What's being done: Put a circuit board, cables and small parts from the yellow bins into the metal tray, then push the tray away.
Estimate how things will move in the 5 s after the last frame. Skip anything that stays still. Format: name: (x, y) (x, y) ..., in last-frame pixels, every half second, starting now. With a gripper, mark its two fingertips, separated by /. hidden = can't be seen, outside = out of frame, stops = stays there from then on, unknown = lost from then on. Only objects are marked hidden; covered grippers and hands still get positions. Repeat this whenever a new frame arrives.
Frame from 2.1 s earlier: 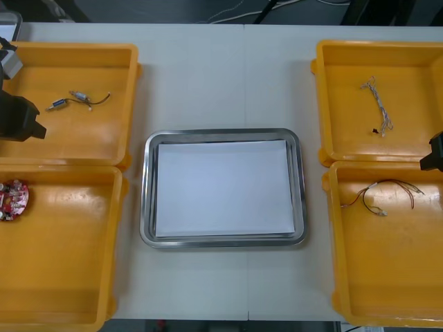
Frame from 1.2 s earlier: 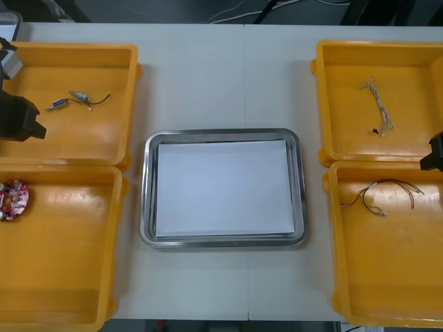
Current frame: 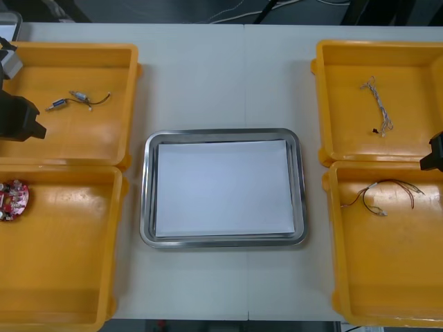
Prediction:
robot's left gripper: (43, 134)/(17, 132) (43, 134)/(17, 132) (43, 136)/(17, 134) (40, 147)/(15, 146) outside outside outside outside (8, 207)/outside (4, 215)/outside (1, 210)/outside
robot's right gripper: (422, 167)/outside (422, 167)/outside (422, 167)/outside (405, 164)/(431, 164) (389, 179)/(412, 173) (389, 192)/(409, 183) (390, 207)/(407, 194) (385, 218)/(399, 202) (375, 223)/(388, 207) (372, 225)/(385, 209) (373, 228)/(386, 212)

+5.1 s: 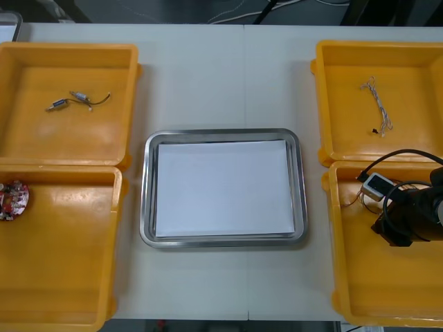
round red circuit board: (9, 201) (9, 201) (9, 201) (9, 201) (9, 201) (9, 201) (9, 201) (10, 201) (13, 203) (18, 210) (34, 224)
red, black and yellow wire harness: (381, 195) (381, 196) (380, 196) (383, 197) (389, 199) (404, 208) (416, 224) (416, 238) (411, 242) (404, 246) (404, 246)
robot's left gripper: outside outside (8, 202)/outside (13, 204)/outside (13, 203)/outside (15, 212)/outside (13, 210)/outside (12, 212)/outside (7, 213)/(1, 215) (8, 222)/(2, 223) (25, 238)/(19, 239)
robot's right gripper: (374, 228)/(387, 213) (379, 221)/(380, 220) (379, 221)/(380, 220) (391, 221)/(391, 220) (398, 215)/(399, 215) (423, 233)/(424, 232) (442, 259)/outside outside (436, 284)/outside (432, 270)/outside (421, 241)/outside

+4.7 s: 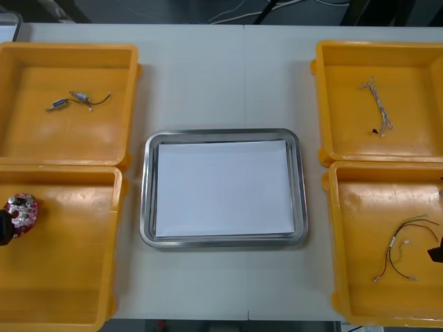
round red circuit board: (19, 215) (44, 230) (51, 233) (54, 235) (57, 239) stops
red, black and yellow wire harness: (404, 246) (404, 246) (404, 246) (404, 246) (404, 246) (404, 246) (397, 241) (375, 234) stops
robot's left gripper: (11, 228)/(5, 230) (36, 244)/(30, 245) (45, 249)/(39, 250) (54, 248)/(31, 251) (46, 255)/(22, 258) (35, 248)/(10, 251) (29, 235)/(4, 237) (29, 232)/(8, 220) (37, 229)/(25, 208) (19, 235)/(9, 215) (8, 233)/outside
robot's right gripper: (430, 256)/outside (411, 230)/(437, 233) (405, 217)/(431, 229) (393, 226)/(416, 241) (384, 230)/(405, 244) (377, 235)/(399, 248) (377, 235)/(386, 241) (381, 238)/(381, 238) (388, 236)/(388, 237) (398, 229)/(398, 229) (391, 222)/(414, 236)

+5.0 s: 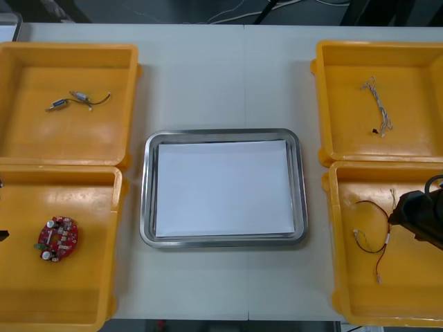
round red circuit board: (57, 239) (57, 239) (57, 239) (57, 239) (57, 239) (57, 239) (57, 239) (57, 238) (56, 235) (54, 232) (49, 222)
red, black and yellow wire harness: (377, 234) (377, 234) (377, 234) (377, 234) (378, 234) (380, 236) (386, 235) (395, 231) (400, 225) (404, 219) (404, 213)
robot's left gripper: (8, 233)/outside (9, 238)/(4, 217) (18, 236)/(16, 214) (33, 231)/(31, 209) (25, 241)/(22, 221) (18, 245)/(14, 225) (32, 255)/(28, 236) (37, 255)/(34, 238) (42, 250)/(40, 239) (41, 245)/(41, 243) (40, 250)/(39, 247)
robot's right gripper: (391, 222)/(414, 236) (388, 220)/(410, 234) (381, 226)/(403, 239) (380, 231)/(401, 243) (382, 233)/(399, 241) (391, 237)/(391, 237) (399, 240)/(399, 240) (415, 232)/(416, 233) (419, 218)/(420, 218) (416, 218)/(417, 218) (420, 200)/(420, 200)

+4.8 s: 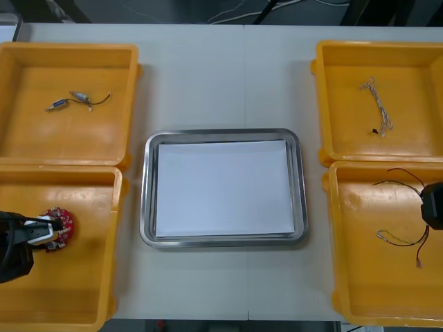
round red circuit board: (53, 230) (42, 211) (30, 191) (19, 172) (62, 168) (105, 163) (147, 159) hidden hidden hidden hidden
red, black and yellow wire harness: (407, 215) (399, 209) (392, 204) (384, 198) (382, 200) (380, 202) (378, 203) stops
robot's left gripper: (42, 246)/(42, 243) (22, 240)/(21, 237) (2, 215)/(1, 212) (15, 195)/(13, 193) (57, 182)/(53, 182) (120, 160)/(117, 160) (161, 179)/(158, 178) (173, 202)/(170, 201) (179, 220)/(176, 220) (183, 218)/(180, 218) (182, 223)/(180, 222)
robot's right gripper: (424, 213)/(424, 213) (411, 185)/(411, 185) (402, 189)/(402, 189) (398, 191)/(398, 191) (395, 194)/(395, 194) (391, 195)/(391, 195) stops

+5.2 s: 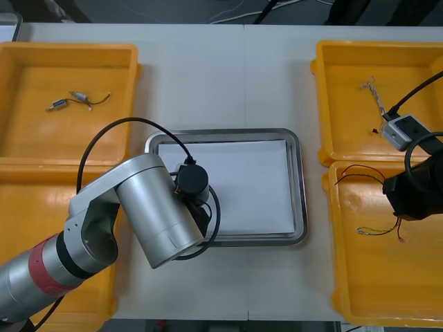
red, black and yellow wire harness: (377, 203) (377, 203) (377, 203) (377, 203) (376, 204) (363, 215) (336, 223) (304, 220) (276, 217) (258, 218) (248, 219)
robot's left gripper: (182, 225)/(180, 224) (185, 226)/(178, 224) (193, 226)/(170, 221) (189, 209)/(165, 204) (144, 169)/(118, 167) (74, 152)/(47, 147) (45, 155)/(19, 151) (43, 130)/(17, 128) (41, 115)/(19, 108) (45, 100)/(24, 93) (64, 95)/(45, 85)
robot's right gripper: (389, 196)/(389, 196) (389, 196)/(389, 196) (389, 196)/(389, 196) (389, 196)/(389, 195) (389, 196)/(389, 196) (374, 208)/(374, 208) (345, 214)/(345, 214) (314, 214)/(314, 214) (280, 207)/(280, 207) (257, 203)/(257, 203) (244, 207)/(244, 206)

